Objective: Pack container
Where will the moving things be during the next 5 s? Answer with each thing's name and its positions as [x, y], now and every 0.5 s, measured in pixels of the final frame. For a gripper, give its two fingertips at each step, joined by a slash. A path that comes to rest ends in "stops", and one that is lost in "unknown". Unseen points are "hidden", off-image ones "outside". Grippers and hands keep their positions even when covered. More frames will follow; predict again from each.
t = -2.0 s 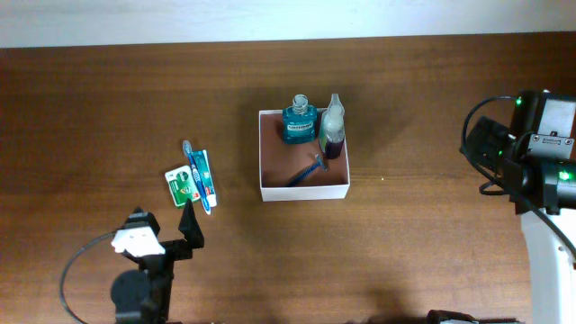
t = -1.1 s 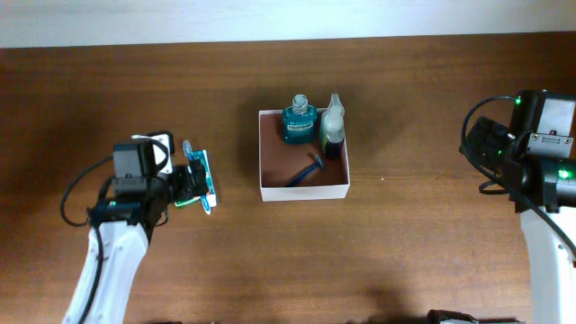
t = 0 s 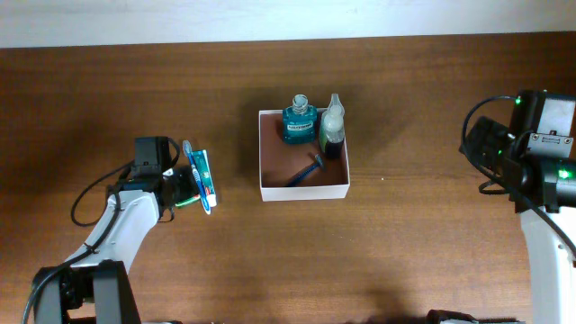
green soap box: [182, 186] [182, 186] [183, 186] [183, 185] [182, 183] [181, 182] hidden hidden [176, 172] [177, 172] [177, 165]
teal toothpaste tube: [205, 177] [205, 177] [205, 177] [205, 177] [205, 177] [208, 177] [213, 176] stops
robot's left gripper: [162, 193]/[189, 182] [160, 193]/[191, 181] [165, 195]/[196, 183] [169, 192]/[192, 183] [172, 187]/[189, 182] [164, 170]/[182, 165] [200, 143]/[222, 141] [141, 166]/[186, 159] [154, 169]/[194, 169] [160, 171]/[196, 172] [168, 171]/[186, 171]

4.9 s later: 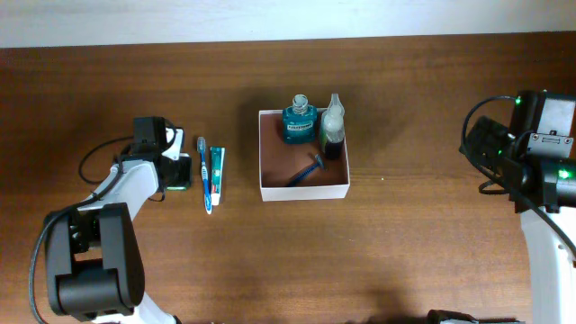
green soap box: [177, 172] [176, 135] [248, 116] [259, 130] [271, 145] [283, 159] stops
robot's left gripper: [167, 171]/[187, 172] [164, 144]/[184, 145] [240, 117]/[261, 119] [278, 143]/[297, 146] [249, 132]/[280, 132] [187, 146]/[221, 139] [183, 159]/[217, 151] [188, 174]/[215, 167] [189, 176]/[214, 169] [184, 177]/[209, 167] [182, 176]/[208, 167]

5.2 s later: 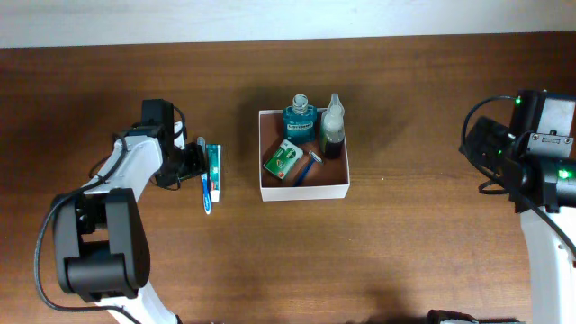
blue and white toothbrush: [204, 176] [204, 176] [204, 176] [203, 176] [198, 167] [250, 137] [285, 150] [297, 153] [308, 156] stops
teal toothpaste tube: [214, 173] [228, 174] stops
robot's left gripper: [184, 176]/[206, 168] [196, 174]/[221, 170] [193, 173]/[217, 169] [200, 174]/[206, 173] [196, 161]/[199, 160] [248, 128]/[252, 127] [285, 139]/[289, 139] [282, 139]/[287, 139] [269, 137]/[289, 136] [212, 147]/[233, 147] [209, 160]/[229, 161]

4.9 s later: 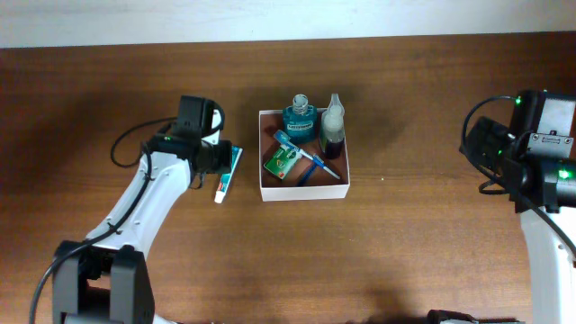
teal toothpaste tube: [229, 175] [228, 174] [228, 175] [224, 154] [248, 145] [292, 144] [305, 171] [303, 179] stops
robot's left gripper: [208, 157]/[228, 157] [214, 165]/[236, 167] [222, 174]/[236, 175] [224, 170]/[230, 171] [235, 138]/[238, 138] [289, 144]/[294, 143] [257, 130]/[286, 125] [169, 147]/[216, 142] [96, 190]/[155, 174] [93, 195]/[151, 177] [99, 210]/[156, 194]

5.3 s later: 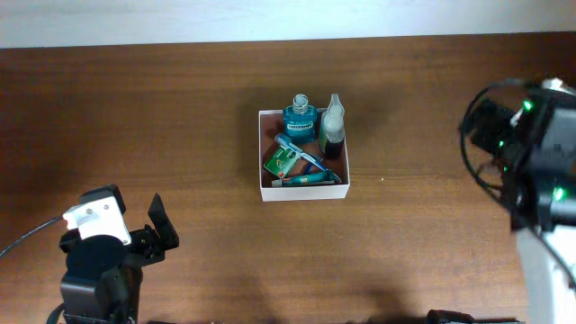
robot's left gripper: [100, 215]/[157, 199] [100, 215]/[157, 199] [100, 215]/[158, 199] [100, 215]/[158, 199] [100, 215]/[158, 199] [100, 215]/[158, 199] [100, 215]/[158, 200] [129, 188]/[179, 181] [142, 201]/[188, 195] [140, 209]/[186, 202] [141, 207]/[190, 203]
robot's right gripper: [475, 102]/[522, 127] [449, 155]/[496, 162] [438, 181]/[485, 185] [423, 190]/[469, 196] [419, 195]/[466, 199] stops

